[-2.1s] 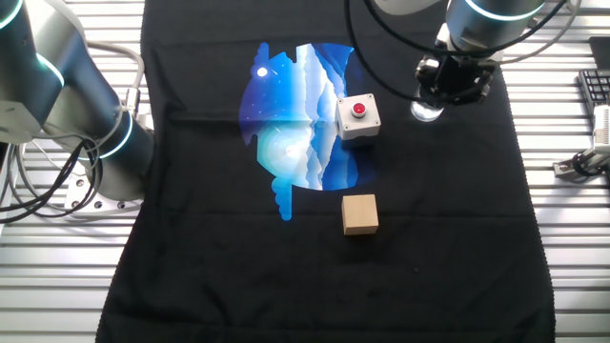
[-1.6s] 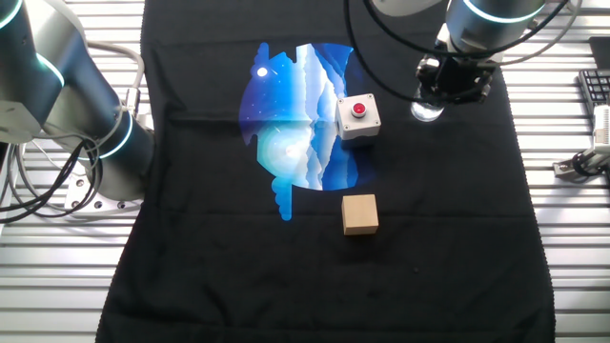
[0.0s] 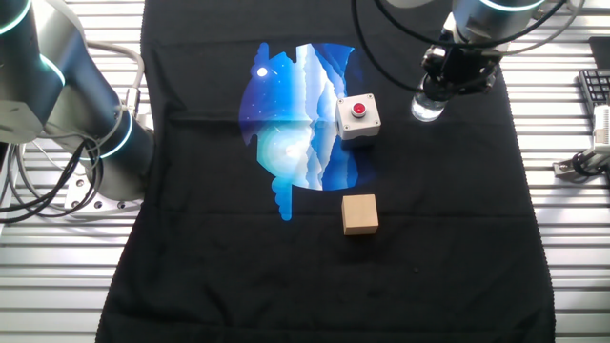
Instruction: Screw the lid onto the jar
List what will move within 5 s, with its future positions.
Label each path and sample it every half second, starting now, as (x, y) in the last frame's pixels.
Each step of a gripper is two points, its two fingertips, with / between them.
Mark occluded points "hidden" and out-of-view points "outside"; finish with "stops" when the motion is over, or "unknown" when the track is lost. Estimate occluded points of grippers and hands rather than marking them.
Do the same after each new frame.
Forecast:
gripper: (428, 78)/(477, 88) (425, 85)/(472, 96) (427, 91)/(474, 102) (430, 91)/(478, 101) (435, 92)/(481, 100) (442, 92)/(482, 100) (450, 90)/(483, 101) (459, 87)/(485, 98) (470, 88)/(489, 92) stops

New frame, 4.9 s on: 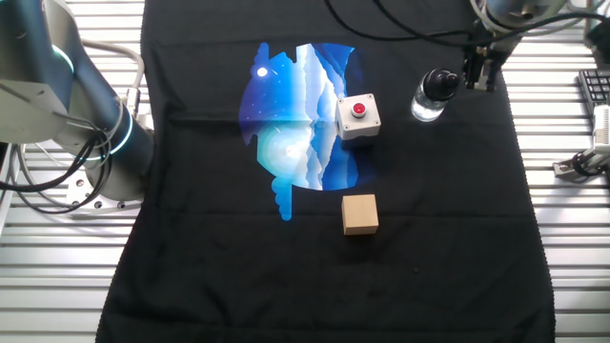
gripper: (471, 87)/(488, 90) (468, 85)/(486, 88) (467, 83)/(483, 86) (464, 81)/(474, 92) (464, 78)/(471, 96) (463, 74)/(472, 97) (461, 70)/(471, 97) (458, 65)/(471, 98) (456, 64)/(470, 100) (454, 63)/(467, 104) (451, 63)/(464, 105)

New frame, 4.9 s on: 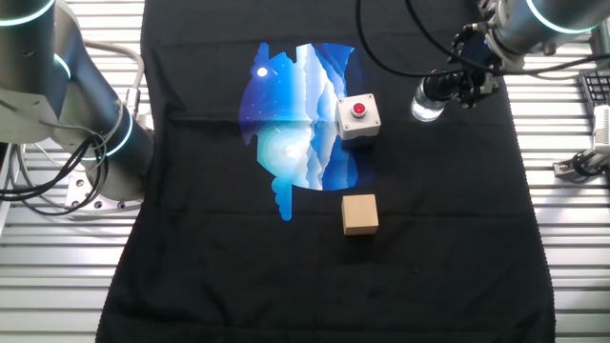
gripper: (451, 63)/(464, 105) (449, 63)/(461, 105) (448, 63)/(458, 105) (448, 64)/(458, 103) (448, 65)/(457, 102) (448, 65)/(457, 102) (448, 65)/(457, 102) (446, 65)/(457, 104) (445, 60)/(457, 110) (444, 57)/(459, 113) (443, 55)/(459, 116)

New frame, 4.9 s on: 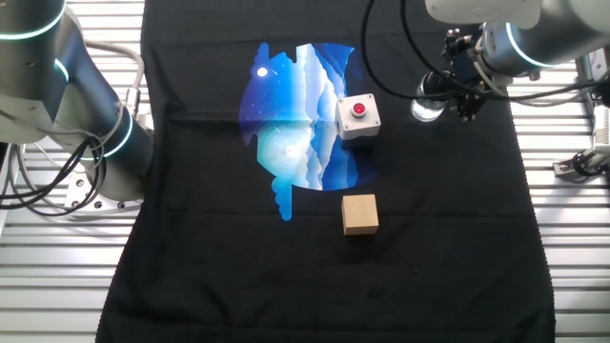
gripper: (443, 55)/(459, 116) (443, 56)/(458, 117) (442, 59)/(457, 117) (440, 61)/(456, 118) (440, 64)/(454, 117) stops

